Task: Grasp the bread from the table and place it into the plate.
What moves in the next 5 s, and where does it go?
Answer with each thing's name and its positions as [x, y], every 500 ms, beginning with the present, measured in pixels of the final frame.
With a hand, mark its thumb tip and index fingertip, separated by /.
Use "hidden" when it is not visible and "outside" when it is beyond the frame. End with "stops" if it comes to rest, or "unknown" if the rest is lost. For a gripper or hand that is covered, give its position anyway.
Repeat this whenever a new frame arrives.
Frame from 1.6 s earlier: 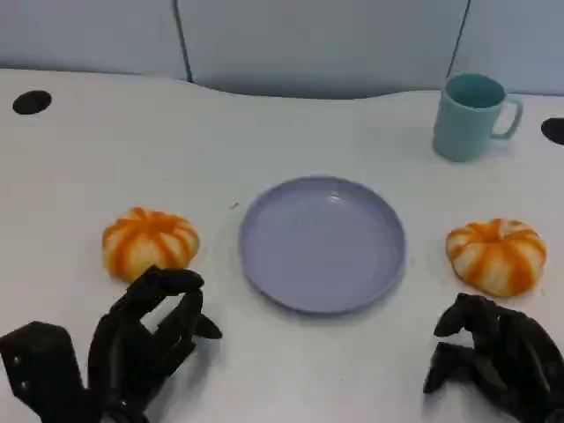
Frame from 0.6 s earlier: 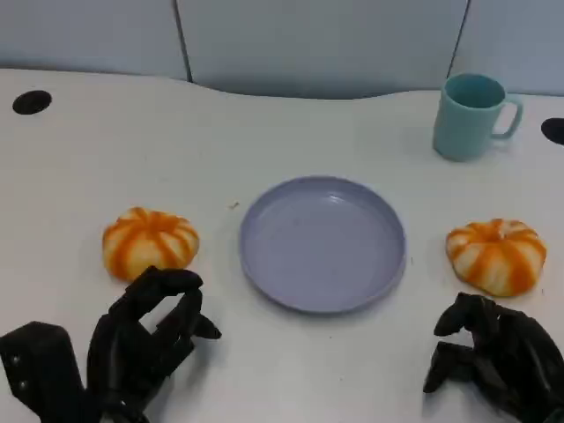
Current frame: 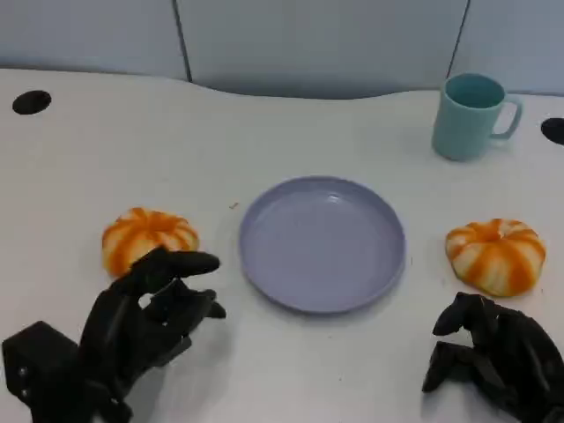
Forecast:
orange striped bread roll: [151, 244] [151, 244] [151, 244] [151, 244] [151, 244] [151, 244] [151, 244] [149, 244] [142, 243] [168, 217] [202, 184]
left black robot hand: [224, 315]/[218, 263] [216, 314]/[215, 239] [209, 312]/[212, 216] [198, 304]/[207, 210] [185, 290]/[201, 216] [171, 276]/[194, 222] [167, 274]/[191, 228] [164, 273]/[187, 233] [156, 269]/[181, 233] [180, 248]/[204, 211] [213, 222]/[234, 182]
right black robot hand: [425, 389]/[434, 333] [423, 390]/[433, 333] [421, 390]/[432, 333] [421, 391]/[431, 334] [421, 393]/[432, 336] [422, 394]/[433, 338] [427, 400]/[438, 343] [431, 406]/[443, 347] [432, 410]/[444, 352] [430, 406]/[441, 348] [427, 399]/[436, 342]

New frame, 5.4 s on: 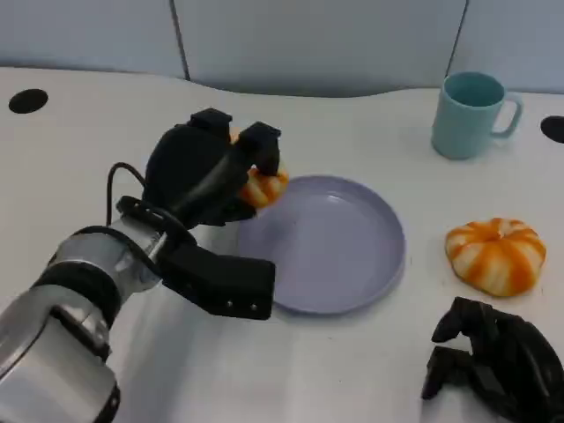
orange striped bread roll: [241, 170] [295, 185] [310, 204] [308, 220] [308, 241] [308, 263] stops
left black robot hand: [251, 212]/[270, 172] [300, 226]/[325, 189] [314, 244]/[340, 209] [308, 258]/[340, 223] [305, 259]/[347, 211] [299, 255]/[341, 178] [293, 252]/[307, 153] [273, 255]/[259, 183] [253, 273]/[223, 217] [233, 311]/[205, 258] [218, 341]/[191, 289]
right black robot hand: [425, 397]/[434, 340] [420, 390]/[428, 334] [419, 395]/[426, 338] [415, 397]/[424, 340] [413, 398]/[421, 341] [413, 398]/[421, 341] [413, 398]/[421, 341] [412, 401]/[420, 344] [413, 402]/[421, 345] [418, 402]/[426, 344] [423, 401]/[432, 344]

